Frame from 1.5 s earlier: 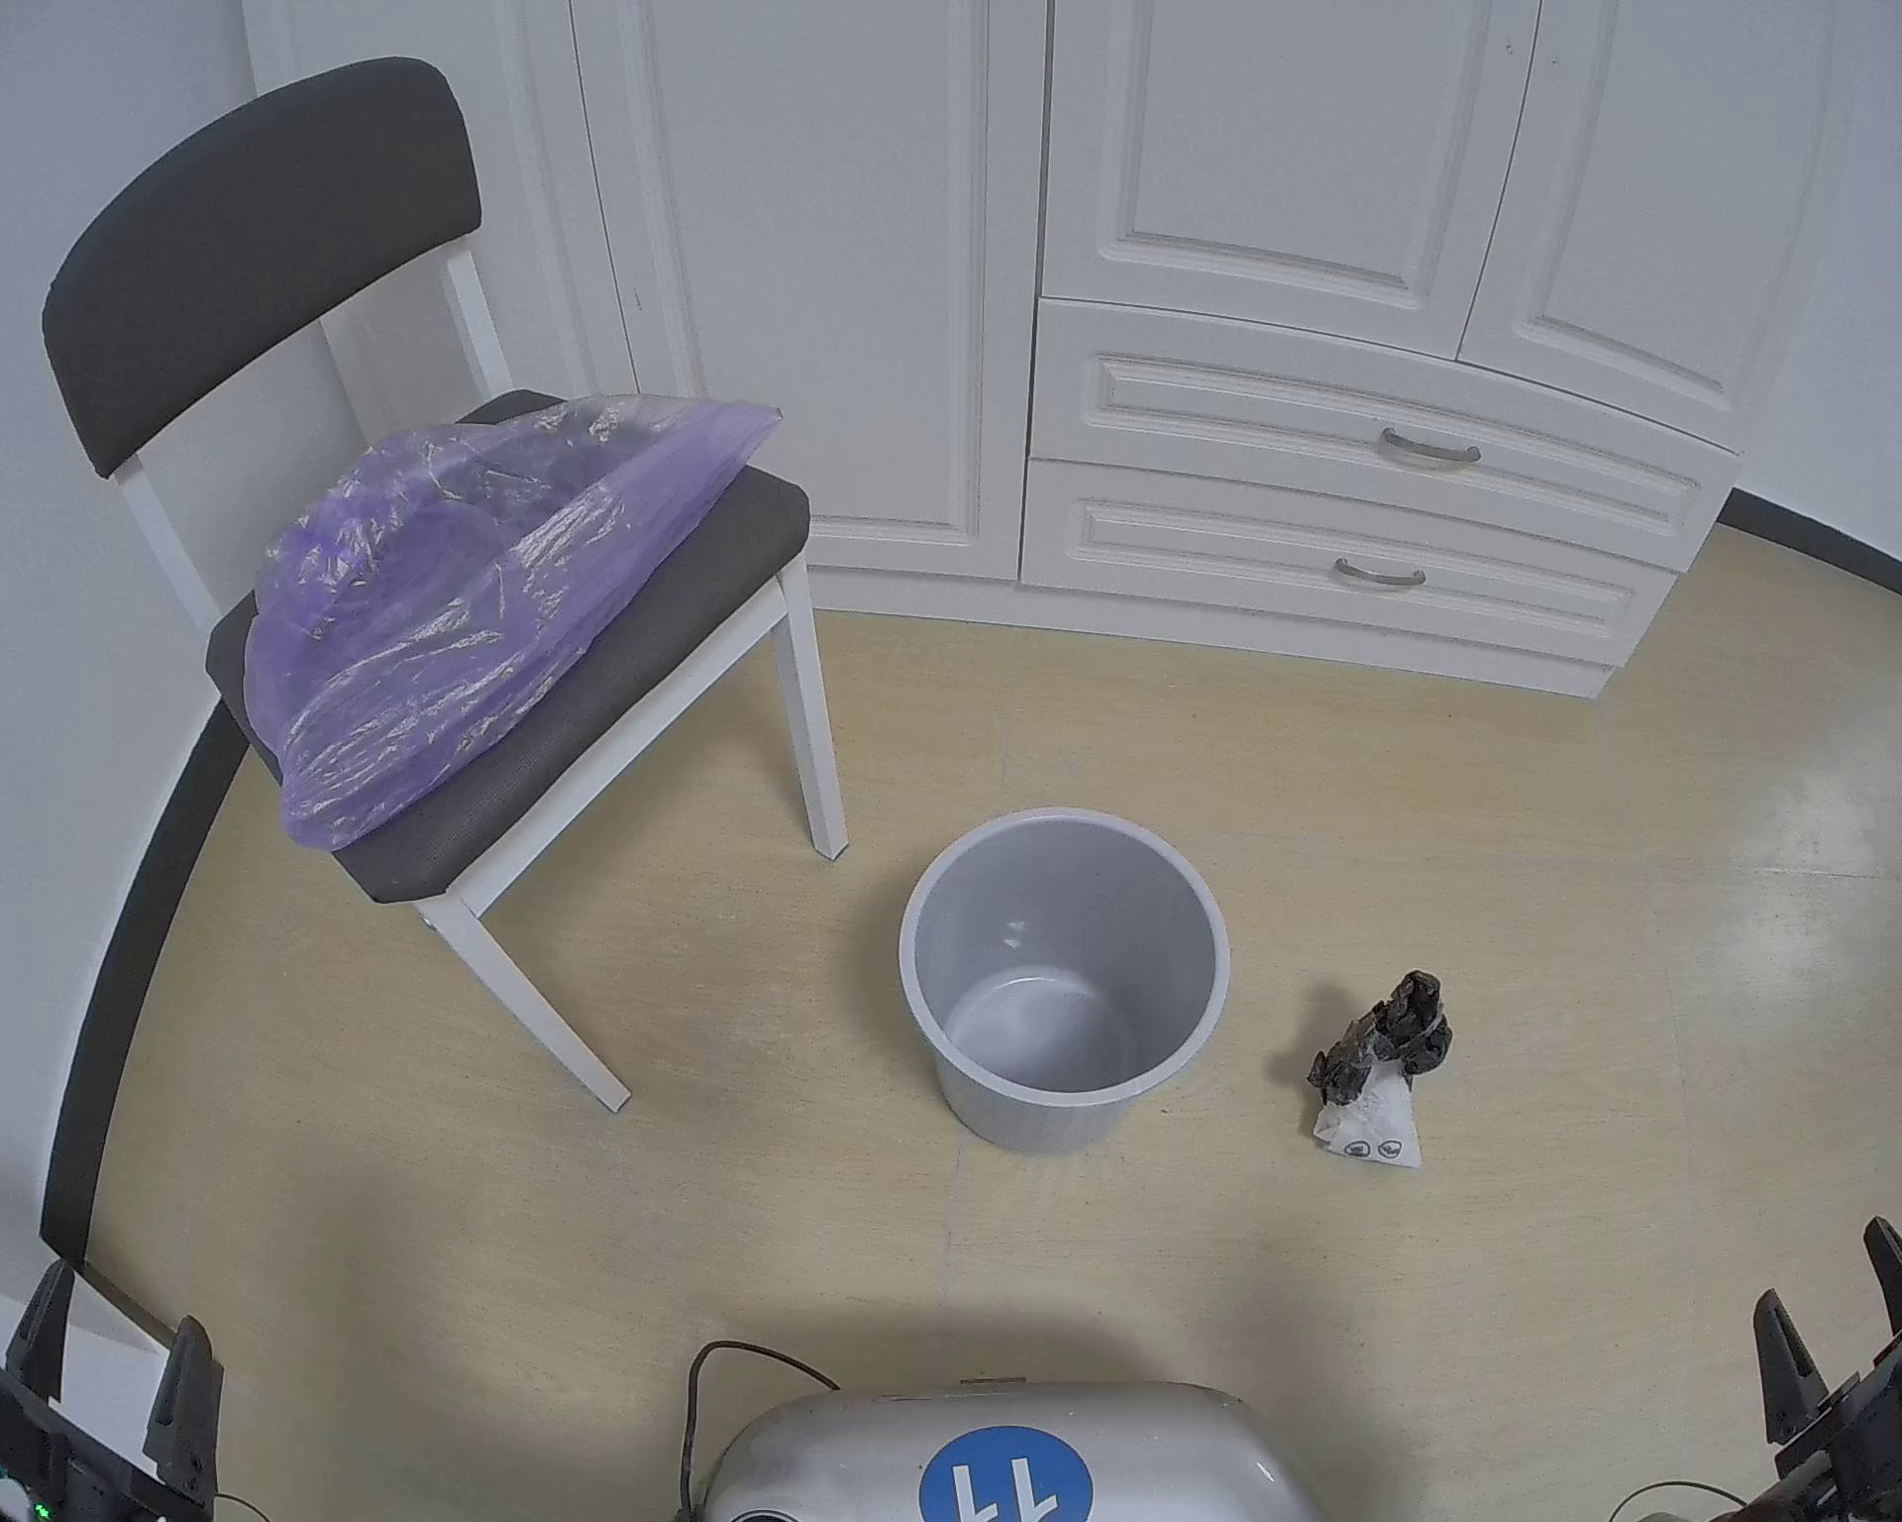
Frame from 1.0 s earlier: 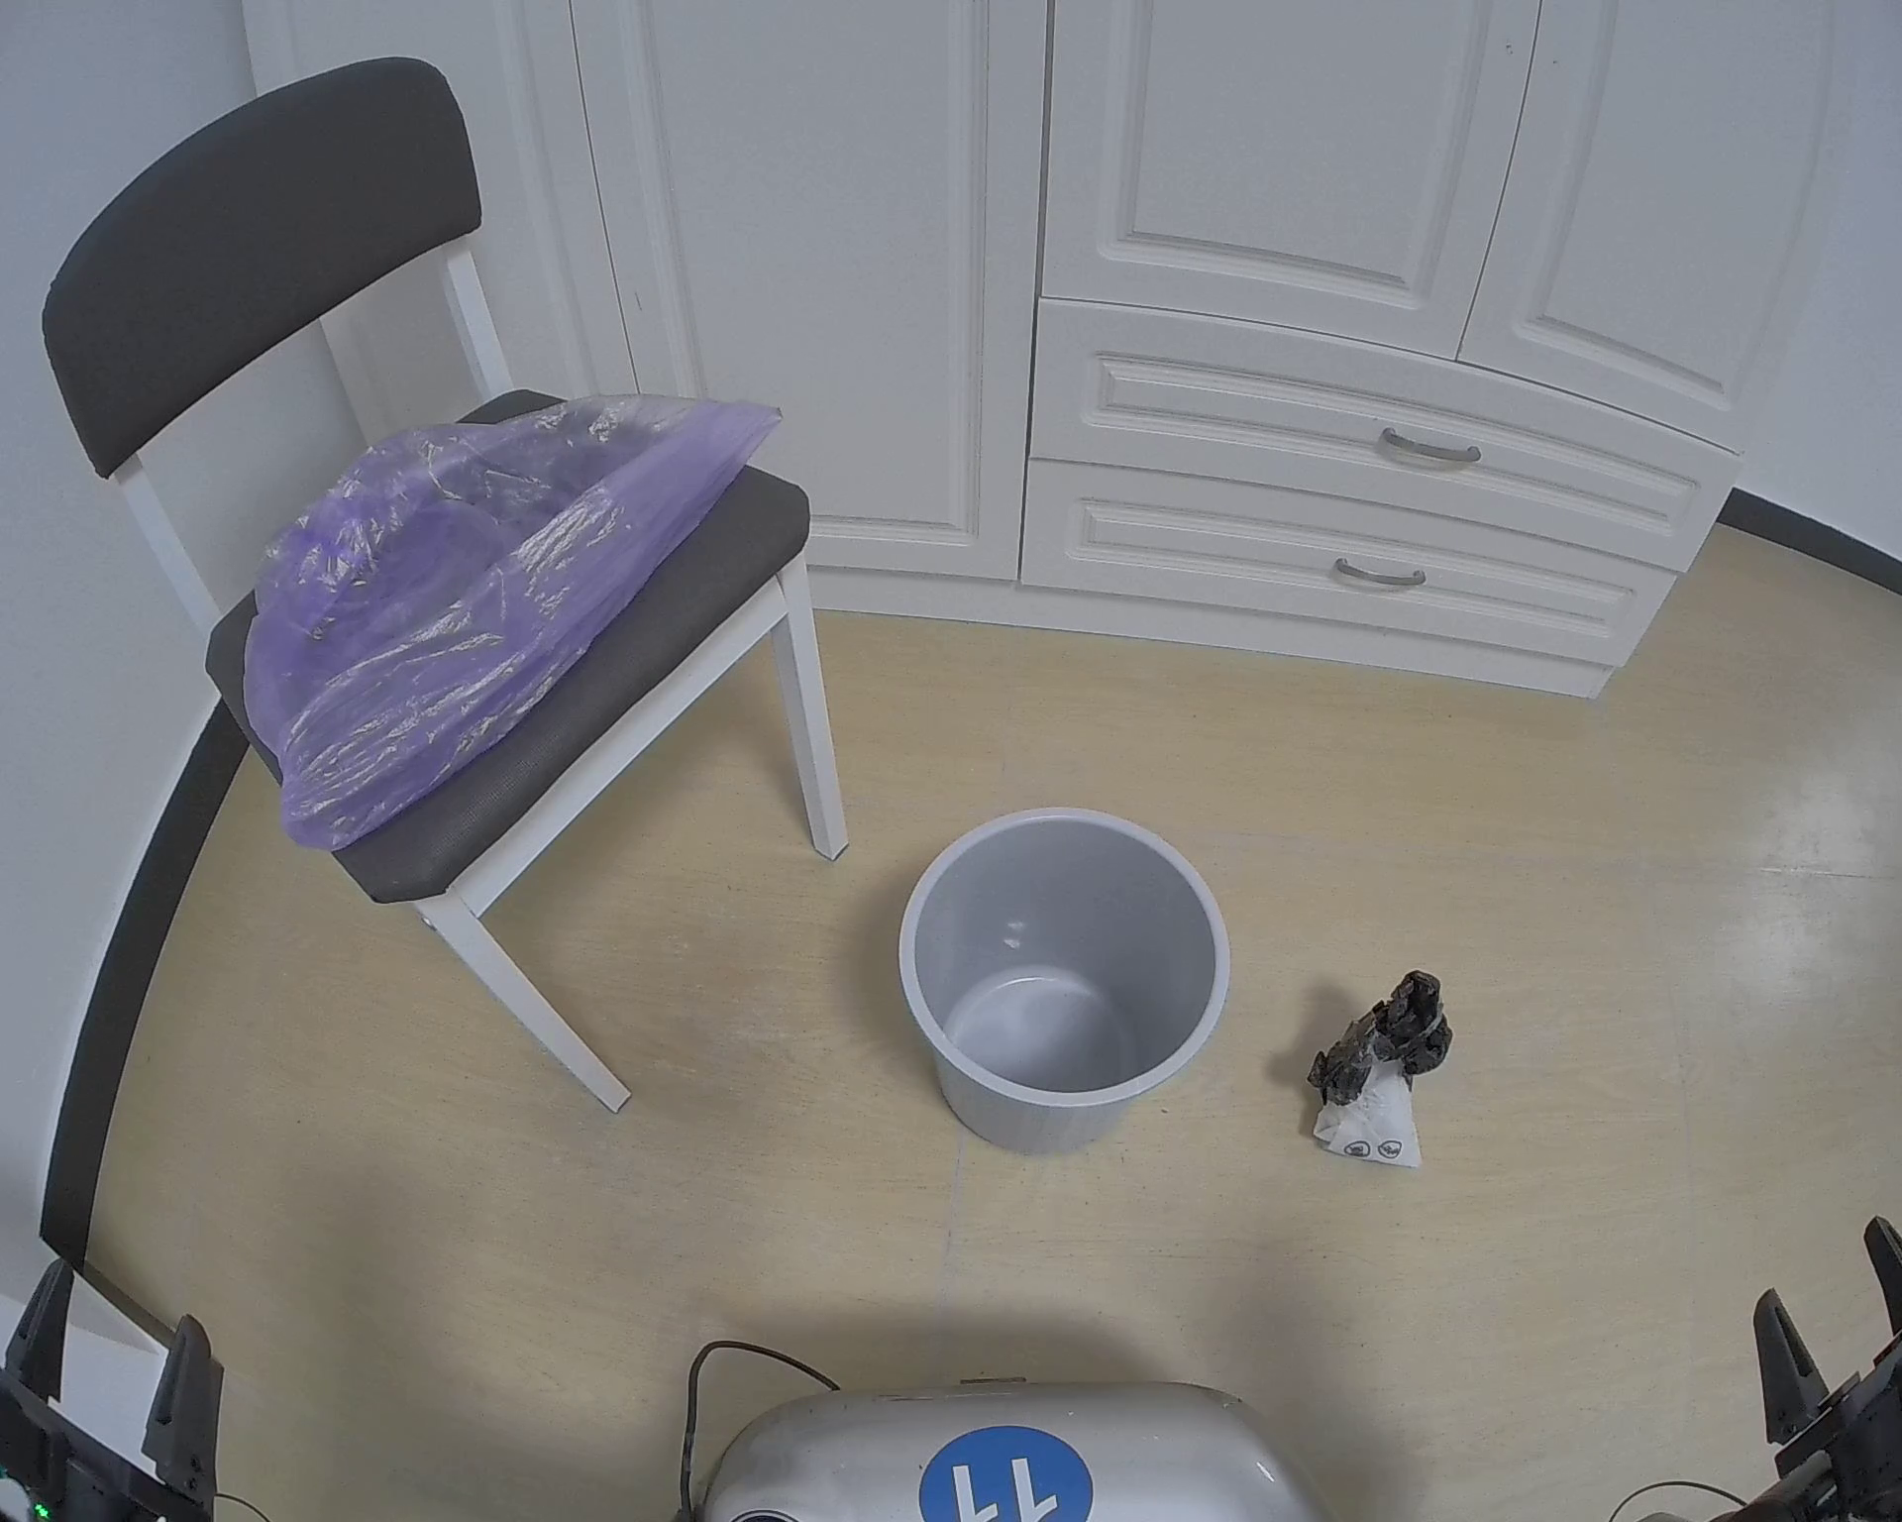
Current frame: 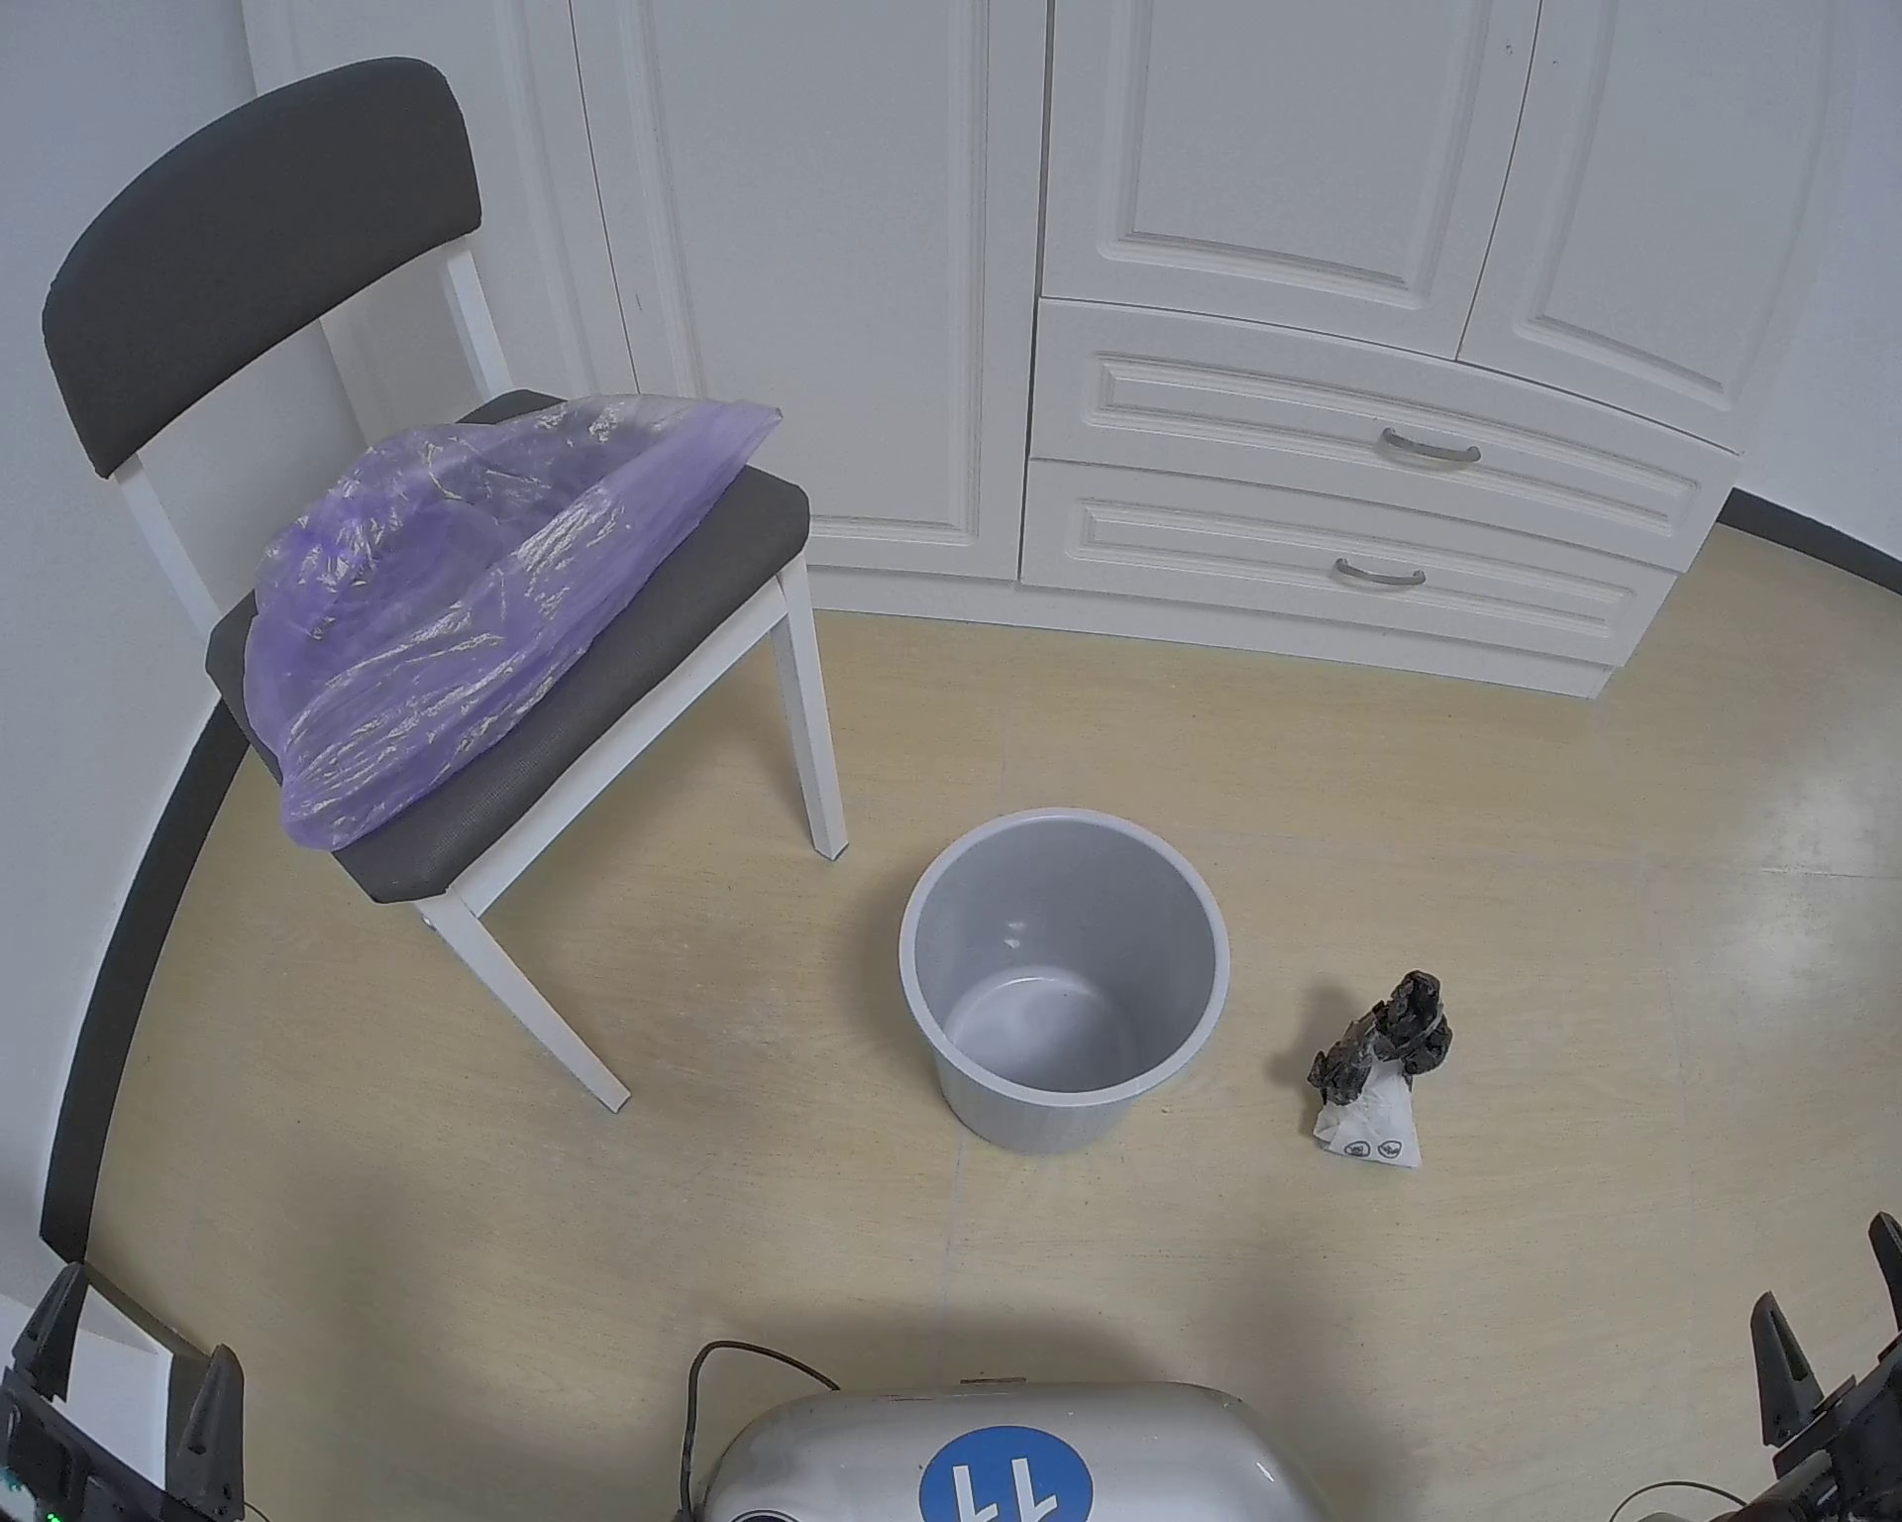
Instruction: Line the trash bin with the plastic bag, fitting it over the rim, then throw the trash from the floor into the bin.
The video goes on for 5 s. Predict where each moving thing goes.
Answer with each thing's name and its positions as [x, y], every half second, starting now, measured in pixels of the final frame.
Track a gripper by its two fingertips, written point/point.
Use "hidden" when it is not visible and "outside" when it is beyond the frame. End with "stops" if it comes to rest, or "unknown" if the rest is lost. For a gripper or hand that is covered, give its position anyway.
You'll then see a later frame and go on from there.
robot's left gripper: [83, 1272]/[224, 1348] [80, 1276]/[208, 1335] [87, 1272]/[229, 1352] [42, 1226]/[158, 1302] [25, 1123]/[120, 1205] [76, 958]/[216, 1001] [116, 896]/[265, 946] [154, 837]/[300, 889] [160, 791]/[294, 833] [195, 753]/[333, 796] [186, 745]/[323, 787]
robot's right gripper: [1766, 1301]/[1874, 1224] [1771, 1294]/[1873, 1227] [1775, 1291]/[1876, 1218] [1849, 1229]/outside [1839, 1171]/outside [1778, 910]/[1867, 885] [1766, 859]/[1852, 842] [1759, 886]/[1848, 859] [1791, 829]/[1878, 800] outside outside

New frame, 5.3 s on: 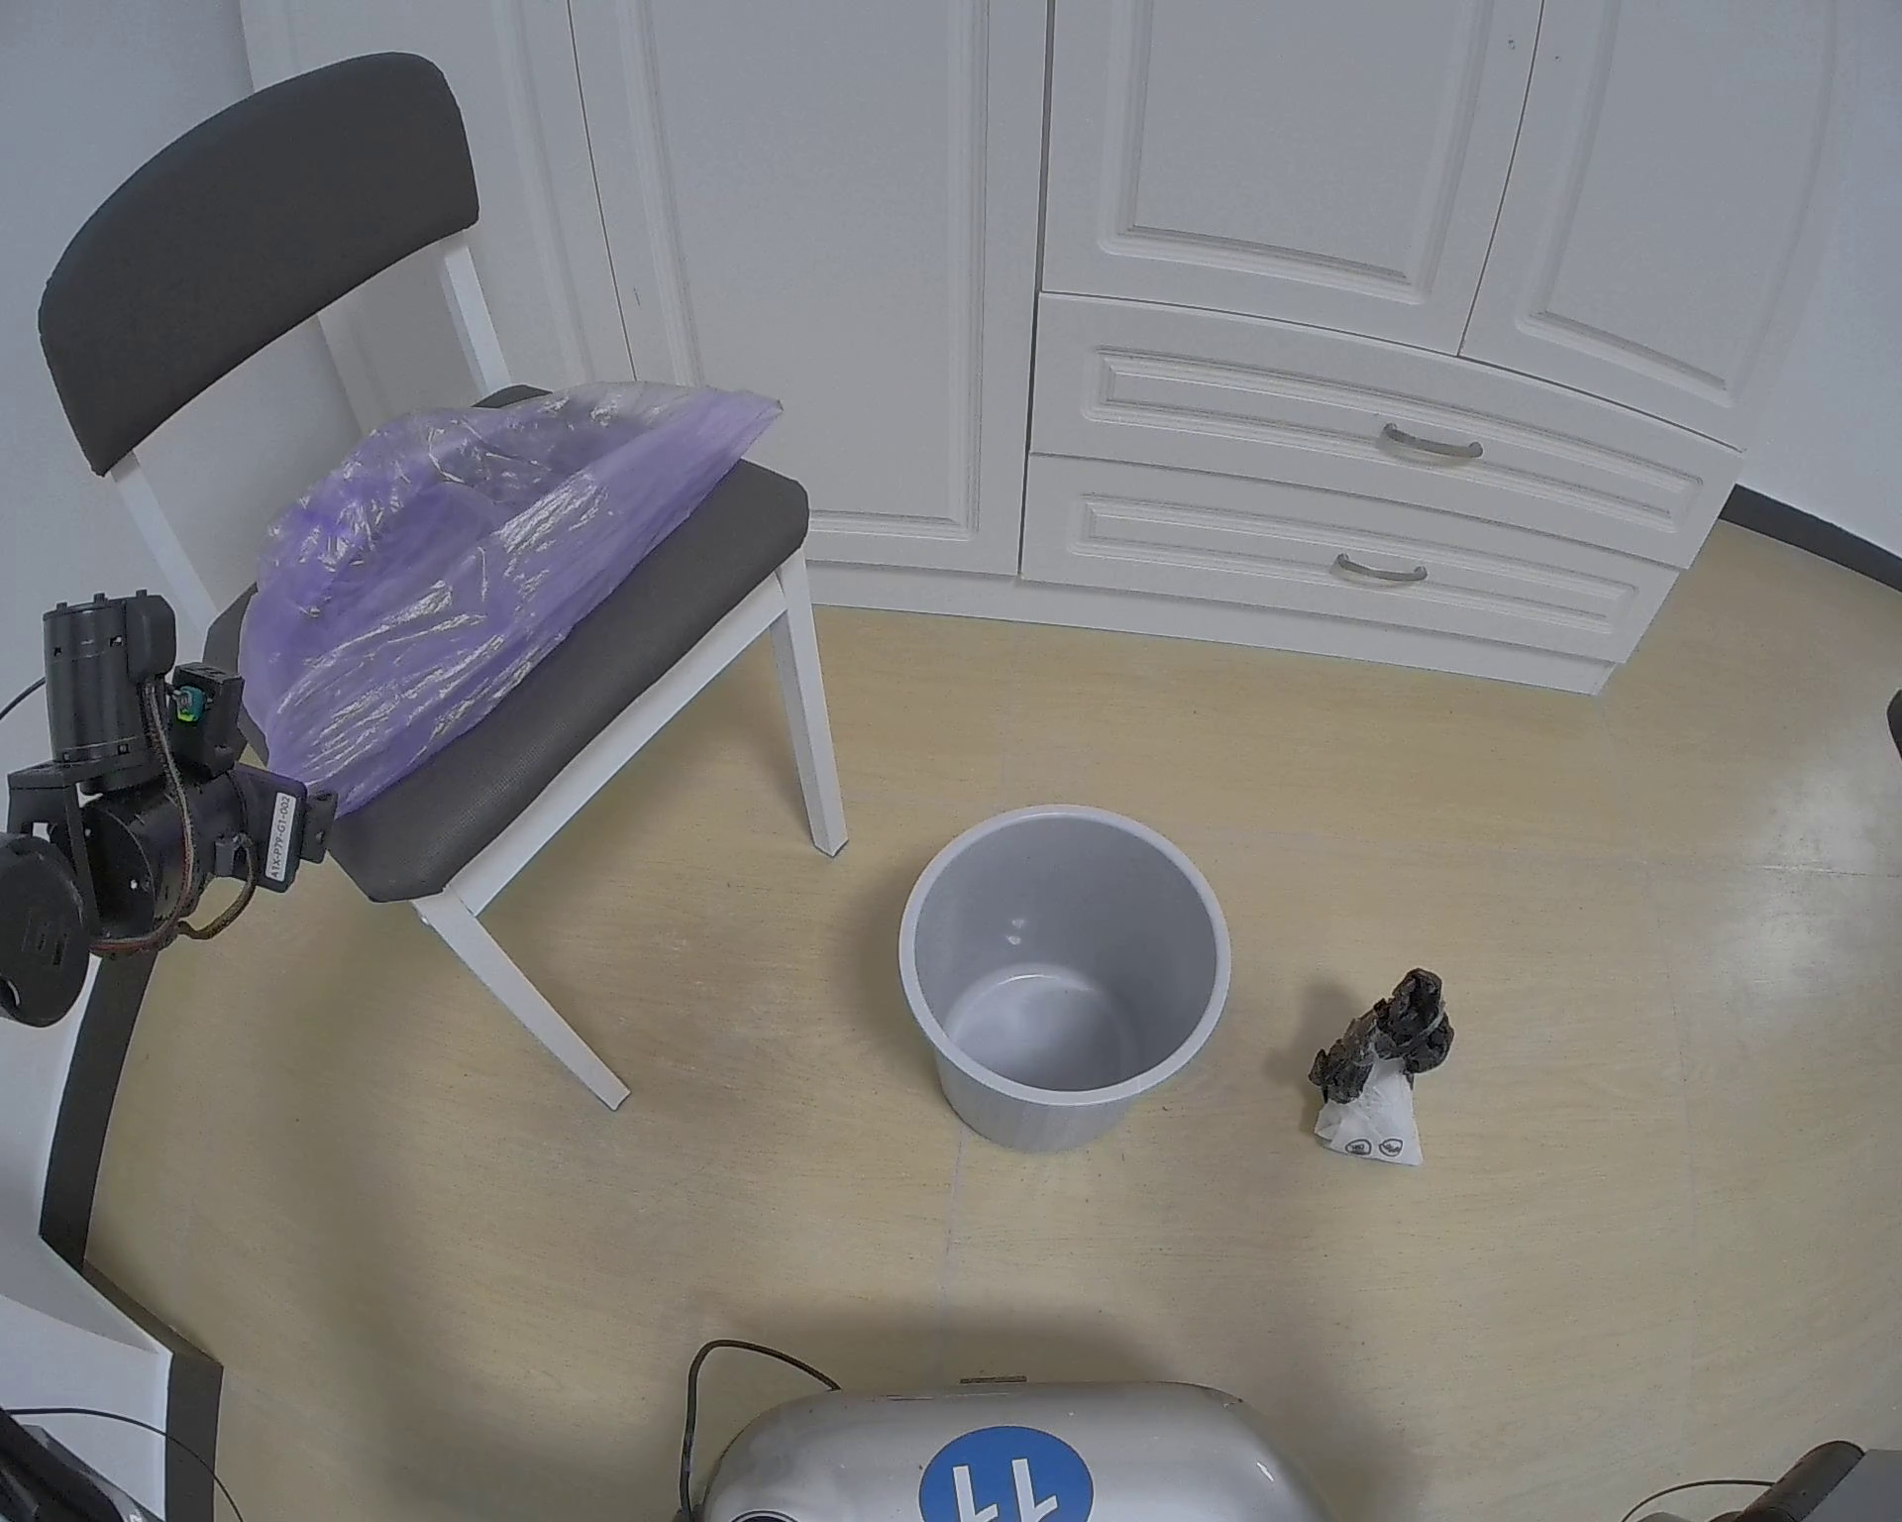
purple plastic bag: [472, 568] [478, 562] [483, 559] [484, 559] [484, 559] [484, 557] [489, 562] [502, 584] [539, 613] [605, 621] [676, 651]
robot's left gripper: [187, 756]/[323, 799] [198, 732]/[332, 774] [235, 682]/[367, 722] [250, 683]/[381, 735] [245, 635]/[371, 698] [248, 637]/[370, 704] [326, 681]/[334, 684] [363, 682]/[371, 685] [472, 686]/[481, 687] [543, 632]/[553, 633] [556, 607]/[567, 608]
robot's right gripper: [1898, 705]/outside [1877, 725]/outside [1876, 693]/outside [1817, 609]/[1893, 674] [1762, 618]/[1845, 677] [1757, 623]/[1841, 681] [1744, 643]/[1830, 696] [1741, 681]/[1834, 721] [1685, 666]/[1794, 690] [1436, 712]/[1582, 700] [1329, 763]/[1485, 746]

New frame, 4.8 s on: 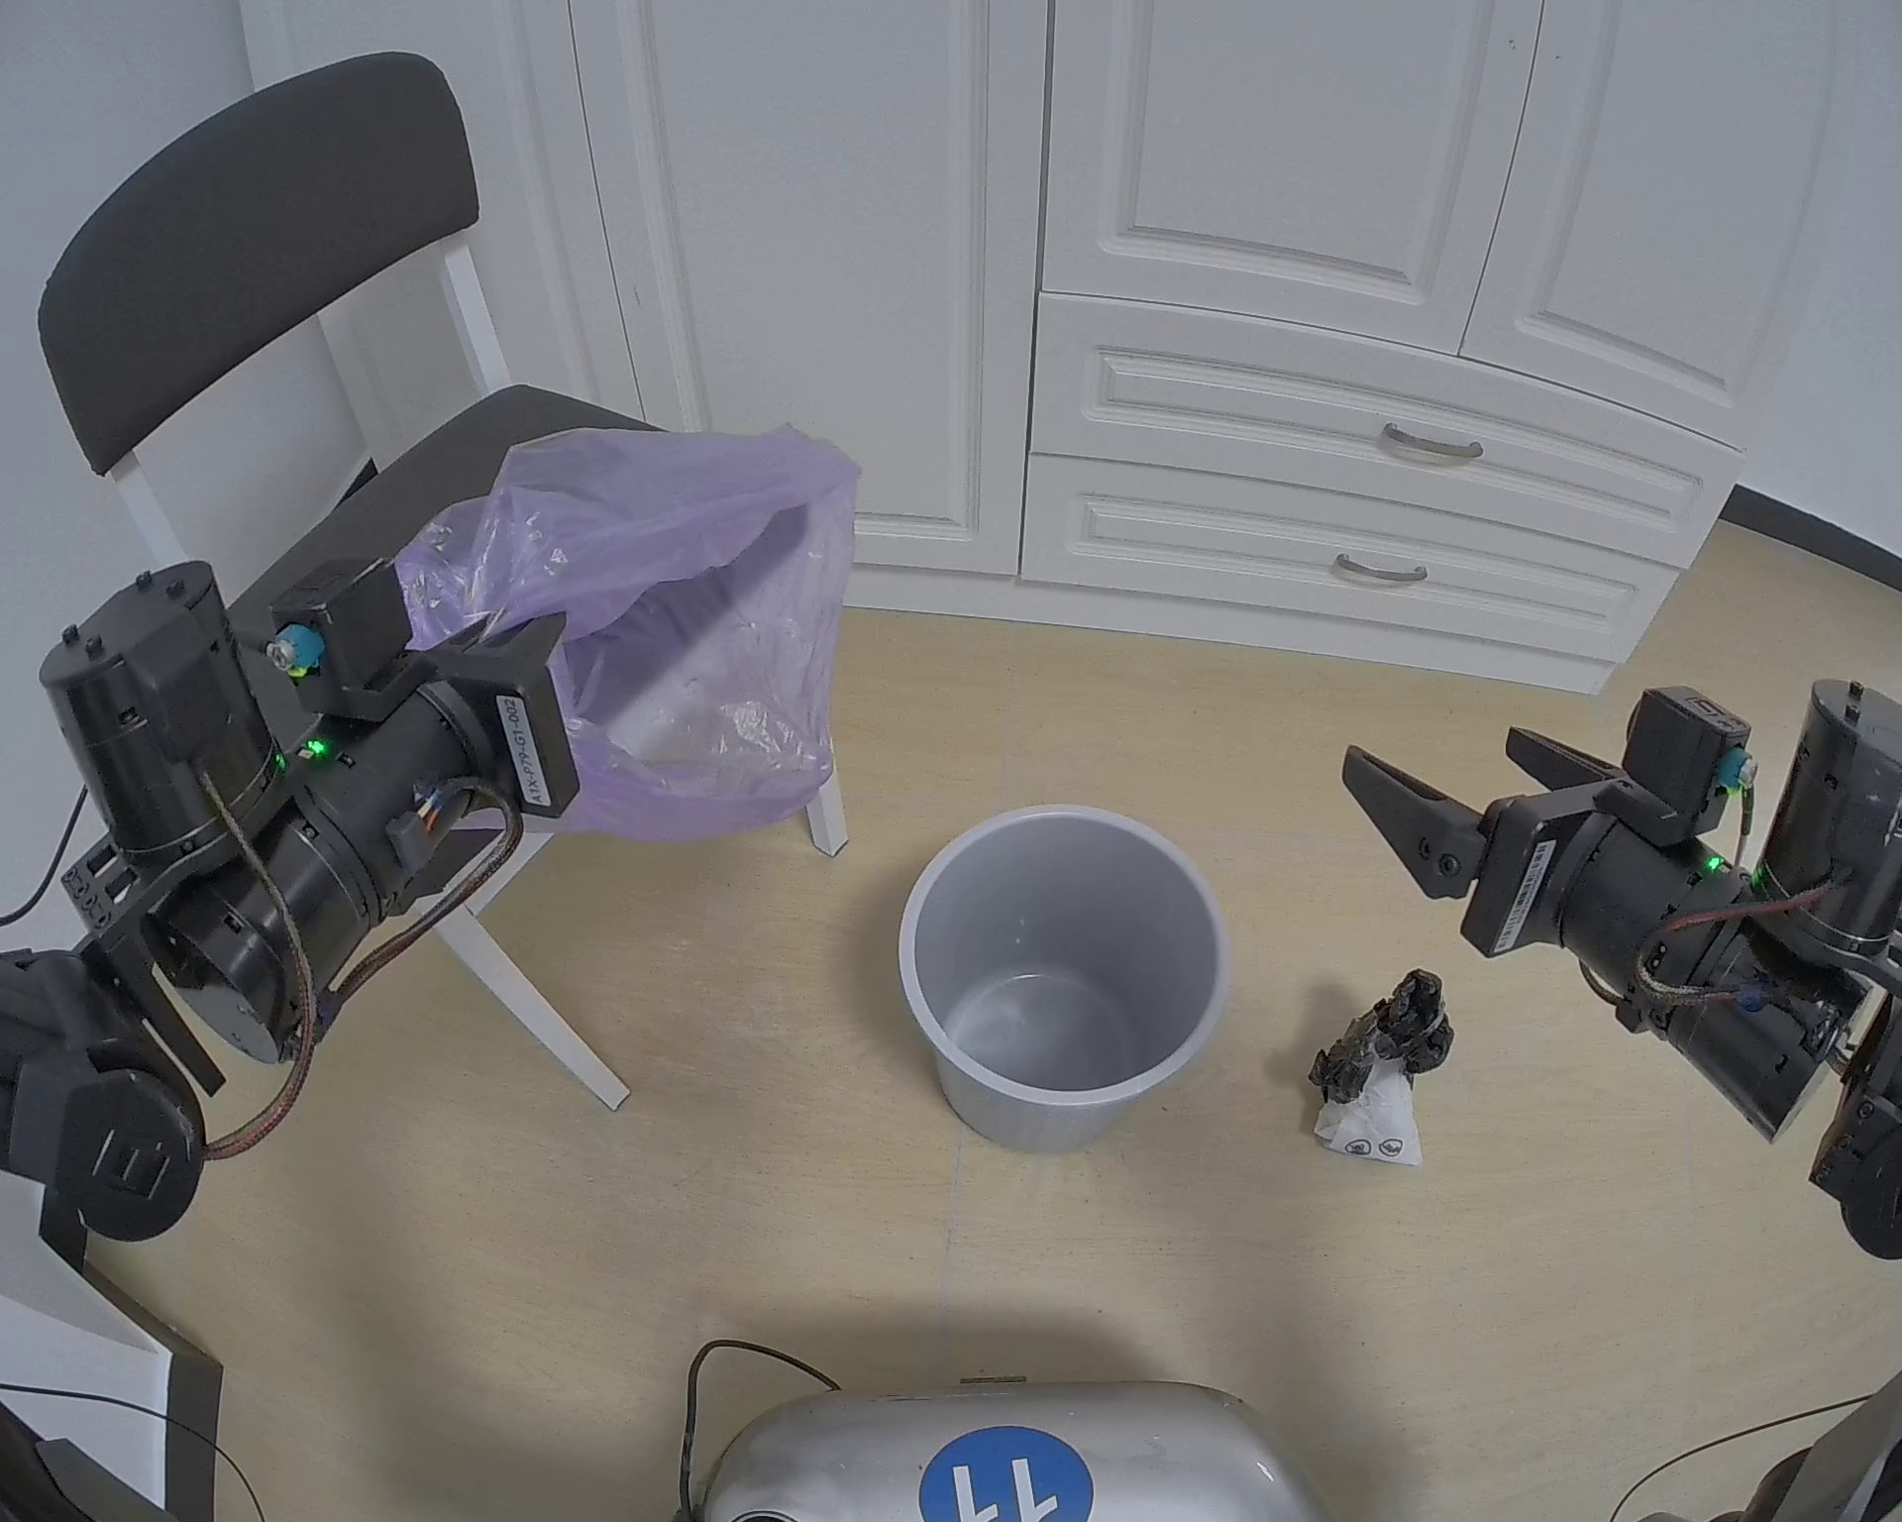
purple plastic bag: [648, 624] [718, 690] [789, 756] [799, 780] [768, 777] [737, 774] [696, 773] [653, 773] [609, 773] [615, 763] [622, 753]
robot's left gripper: [543, 606]/[553, 607] [603, 619]/[614, 620] [644, 634]/[657, 637] [606, 519]/[619, 520] [577, 465]/[590, 465] [507, 406]/[520, 404] [462, 360]/[474, 358] [441, 347]/[453, 344] stops
robot's right gripper: [1356, 760]/[1510, 741] [1248, 831]/[1408, 811] [1151, 859]/[1312, 856] [1119, 971]/[1277, 951] [1117, 1016]/[1271, 992] [1045, 998]/[1188, 990] [942, 1063]/[1074, 1068] [908, 1016]/[1036, 1044] [880, 1092]/[1009, 1110] [909, 1145]/[1043, 1144] [935, 1065]/[1071, 1071]

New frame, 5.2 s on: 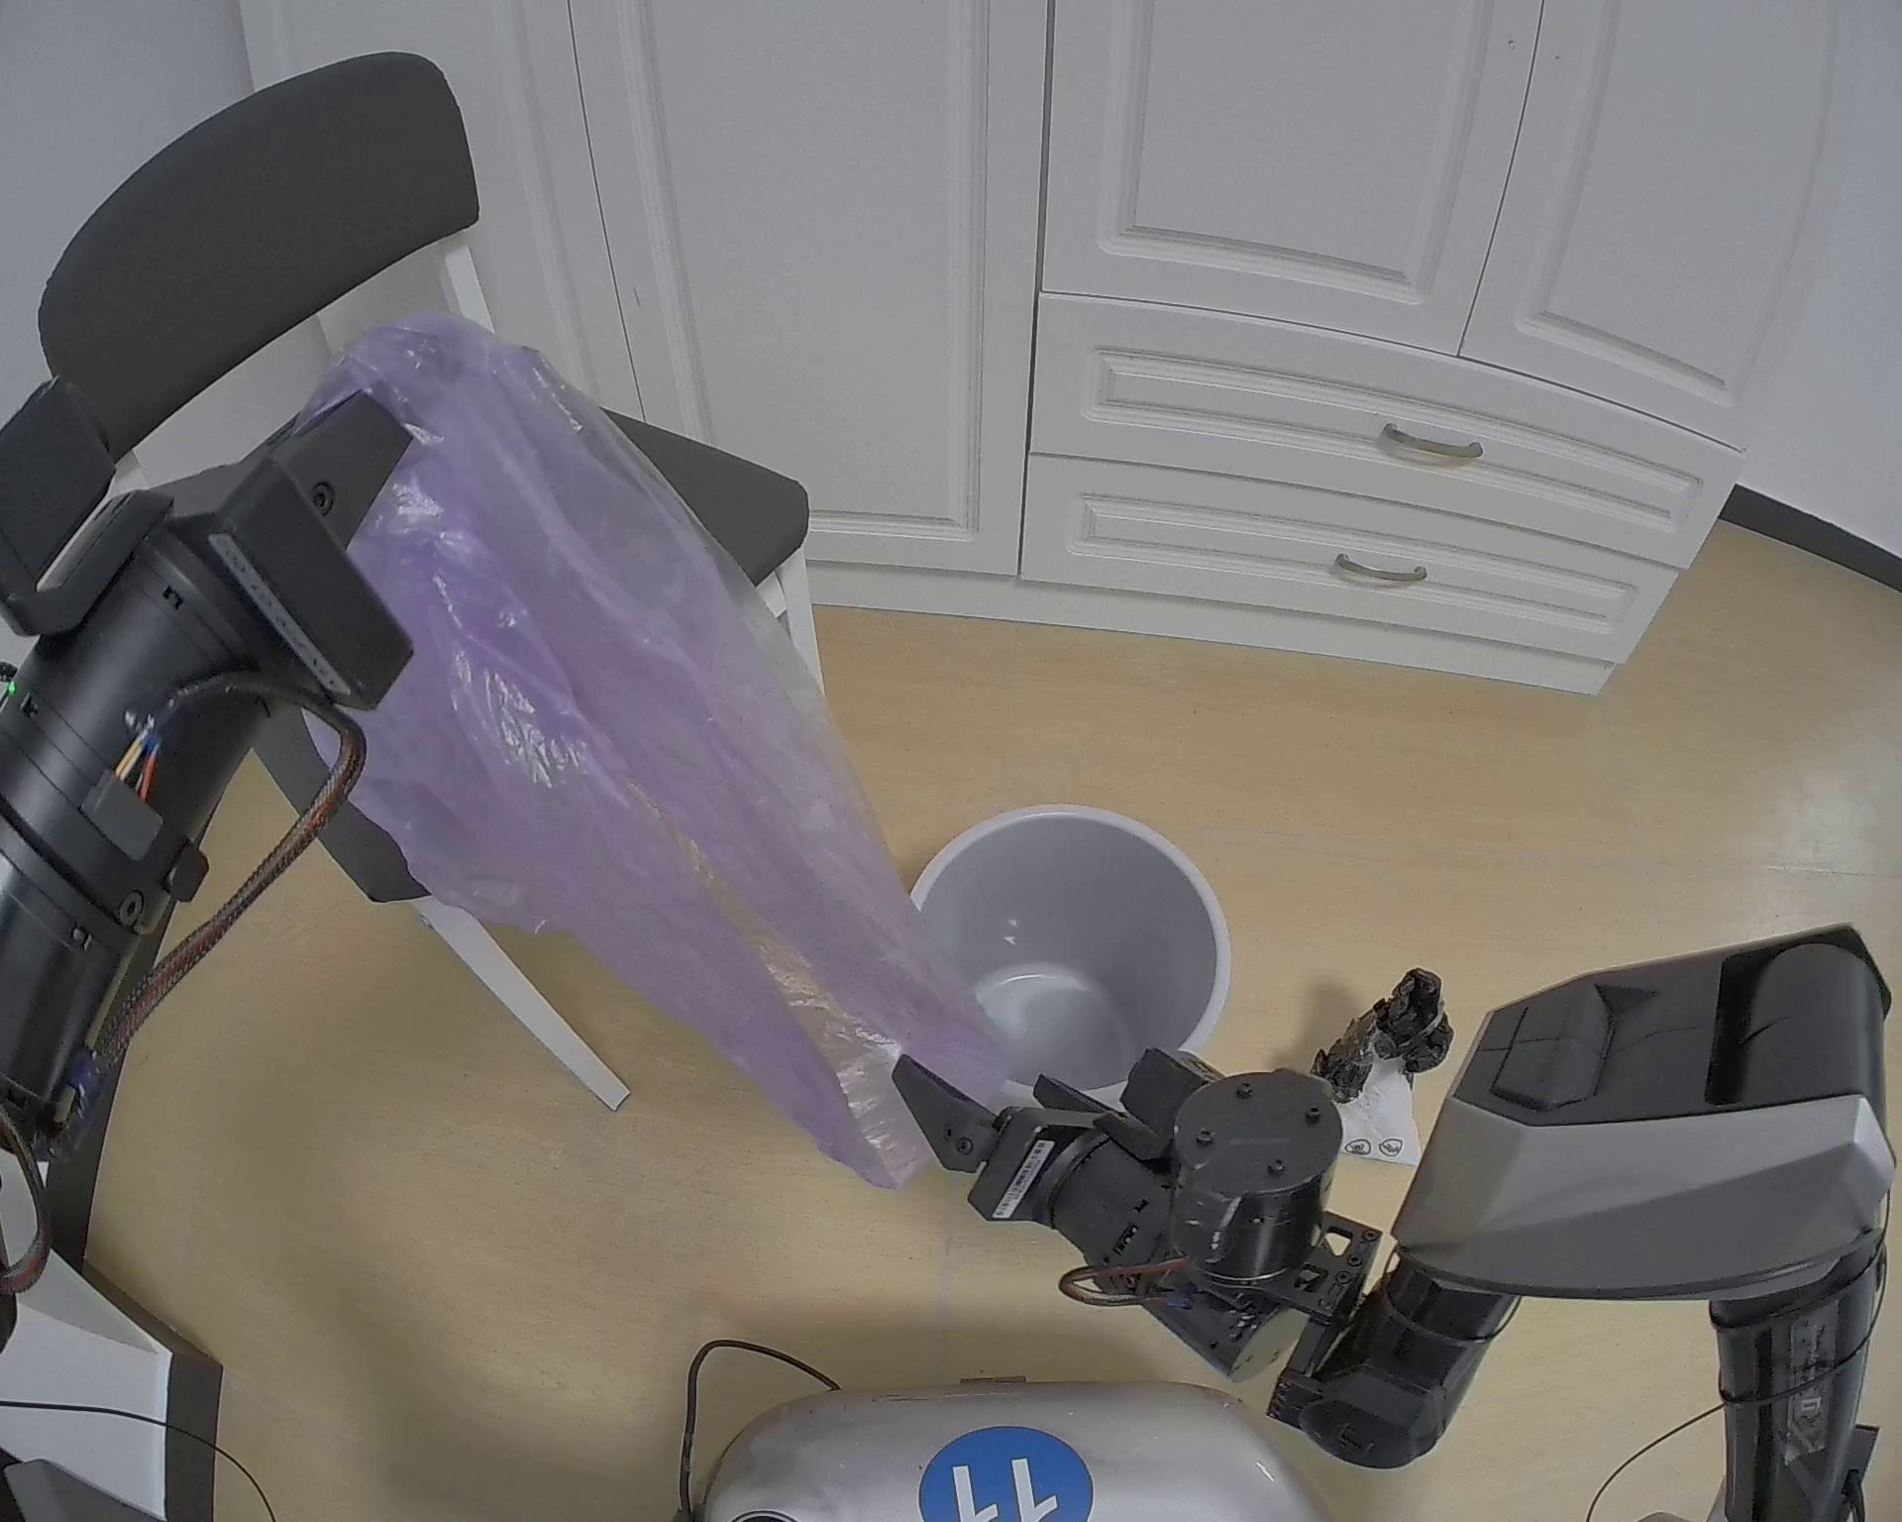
purple plastic bag: [624, 749] [626, 767] [628, 785] [630, 803] [615, 761] [648, 755] [815, 810] [982, 865] [1087, 905] [1100, 923] [1110, 935]
robot's left gripper: [436, 344]/[448, 341] [456, 341]/[468, 338] [506, 360]/[518, 357] [521, 356]/[534, 352] [489, 295]/[501, 290] [488, 299]/[501, 294] [491, 373]/[504, 370] [633, 555]/[646, 555] [843, 692]/[854, 691] [910, 736]/[920, 734] [899, 719]/[908, 717]
robot's right gripper: [906, 1069]/[1040, 1086] [827, 1092]/[959, 1120] [775, 1134]/[912, 1154] [776, 1140]/[912, 1158] [782, 1153]/[914, 1169] [873, 1139]/[880, 1139] [1094, 1013]/[1102, 1011] [1327, 897]/[1333, 894] [1373, 909]/[1379, 907] [1303, 951]/[1418, 918] [1297, 1006]/[1409, 969]

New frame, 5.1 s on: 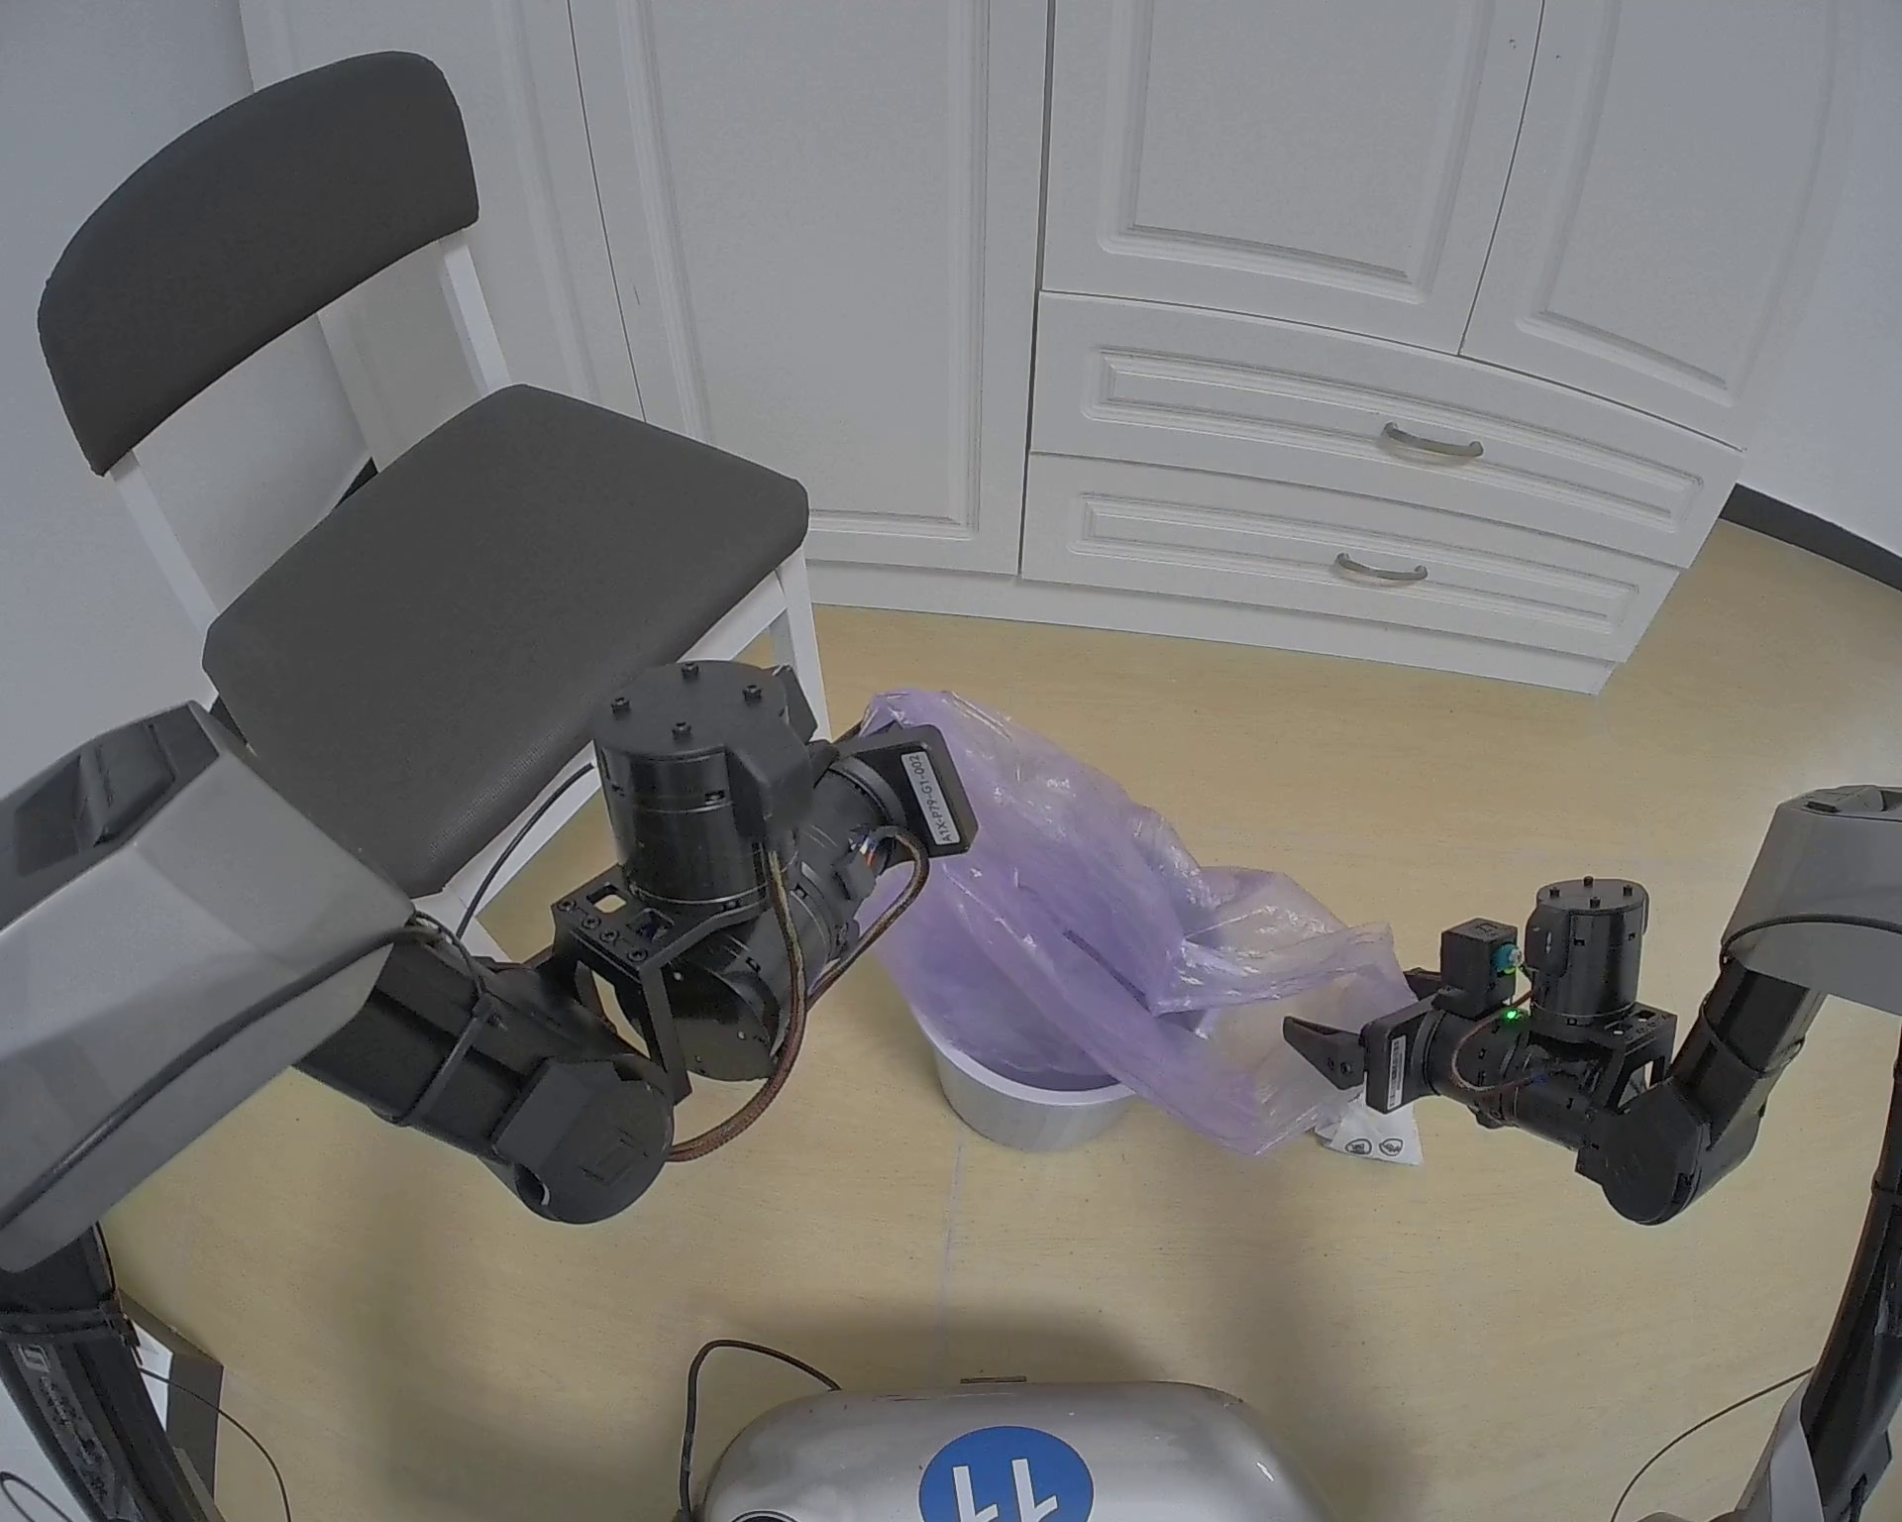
purple plastic bag: [1112, 936] [1100, 933] [1097, 933] [1092, 931] [1085, 922] [1075, 926] [1062, 932] [1061, 935] [1084, 919] [1121, 874] [1145, 831]
robot's left gripper: [896, 716]/[905, 713] [875, 701]/[884, 698] [868, 694]/[878, 691] [867, 691]/[876, 689] [856, 685]/[865, 682] [839, 673]/[849, 670] [838, 672]/[847, 669] [838, 671]/[847, 668] [838, 669]/[847, 666] [829, 675]/[839, 673] [787, 705]/[797, 704]
robot's right gripper: [1293, 1027]/[1403, 983] [1299, 1052]/[1406, 996] [1309, 1069]/[1414, 1016] [1335, 1047]/[1341, 1045] [1293, 1051]/[1388, 1041] [1262, 1094]/[1356, 1128] [1265, 1062]/[1359, 1100] [1300, 1110]/[1305, 1111] [1351, 978]/[1356, 979] [1390, 913]/[1396, 913] [1505, 785]/[1512, 783]

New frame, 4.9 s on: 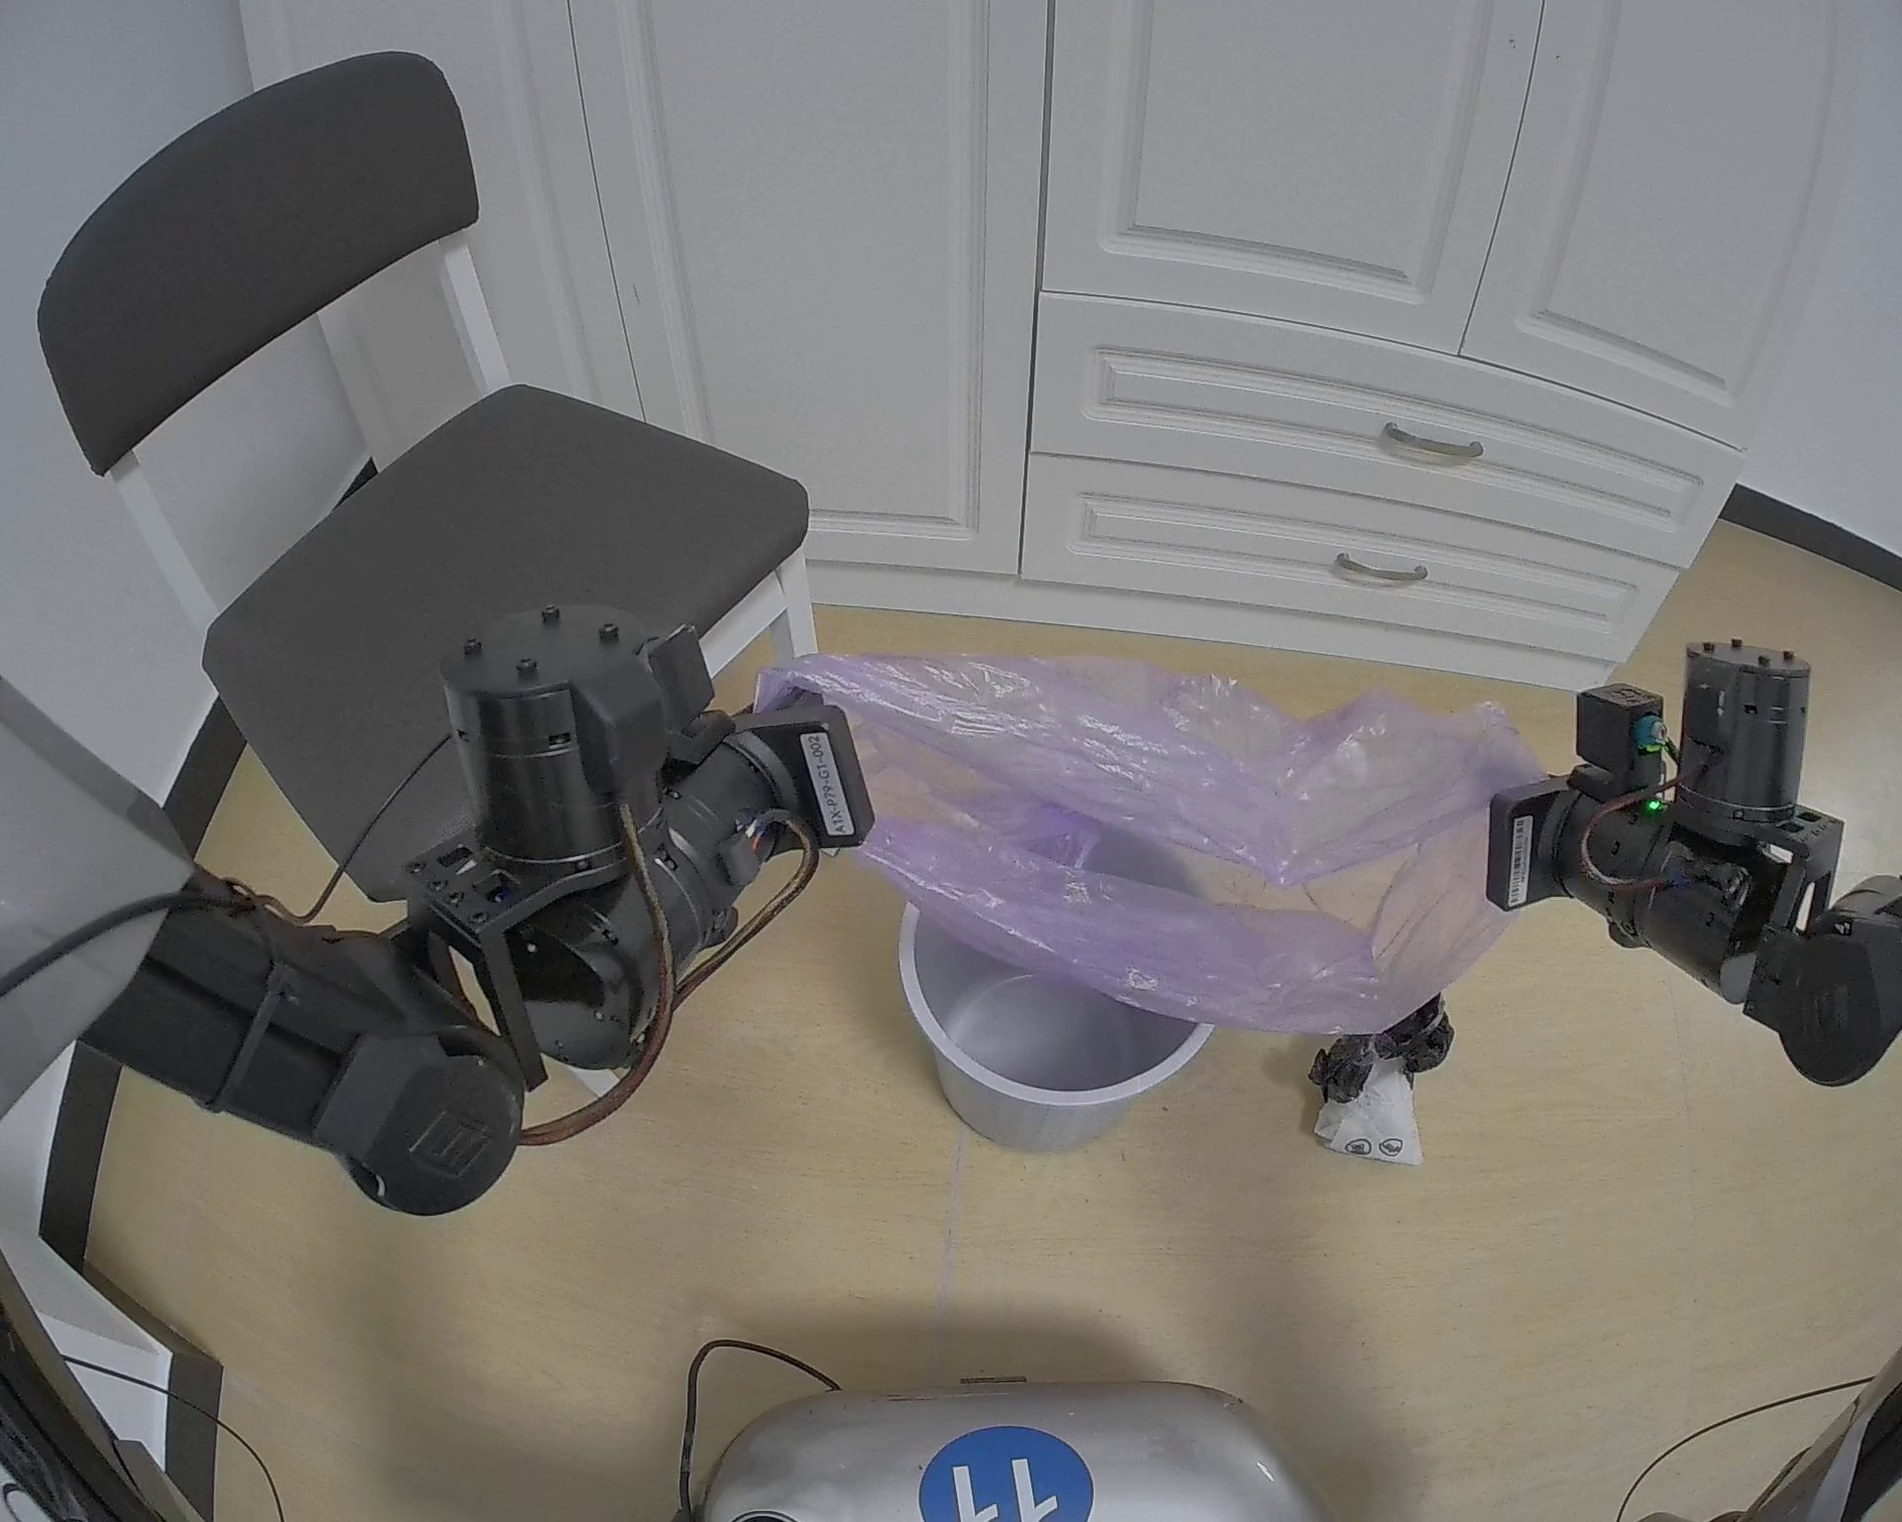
purple plastic bag: [1150, 838] [1127, 802] [1110, 797] [1095, 820] [1122, 837] [1166, 858] [1123, 919] [1070, 922] [1085, 939] stops
robot's left gripper: [800, 698]/[810, 696] [731, 683]/[741, 682] [664, 656]/[674, 655] [624, 701]/[633, 701] [648, 669]/[657, 669] [917, 682]/[928, 683] [1053, 759]/[1066, 760] [1077, 775]/[1087, 775] [1058, 804]/[1068, 804] [1037, 840]/[1046, 841] [996, 823]/[1004, 822]
robot's right gripper: [1487, 782]/[1493, 780] [1523, 725]/[1531, 724] [1546, 835]/[1552, 833] [1586, 839]/[1592, 837] [1580, 838]/[1586, 834] [1471, 821]/[1479, 817] [1277, 849]/[1285, 845] [1202, 902]/[1210, 899] [1210, 928]/[1217, 926] [1194, 936]/[1201, 935] [1230, 903]/[1236, 904]

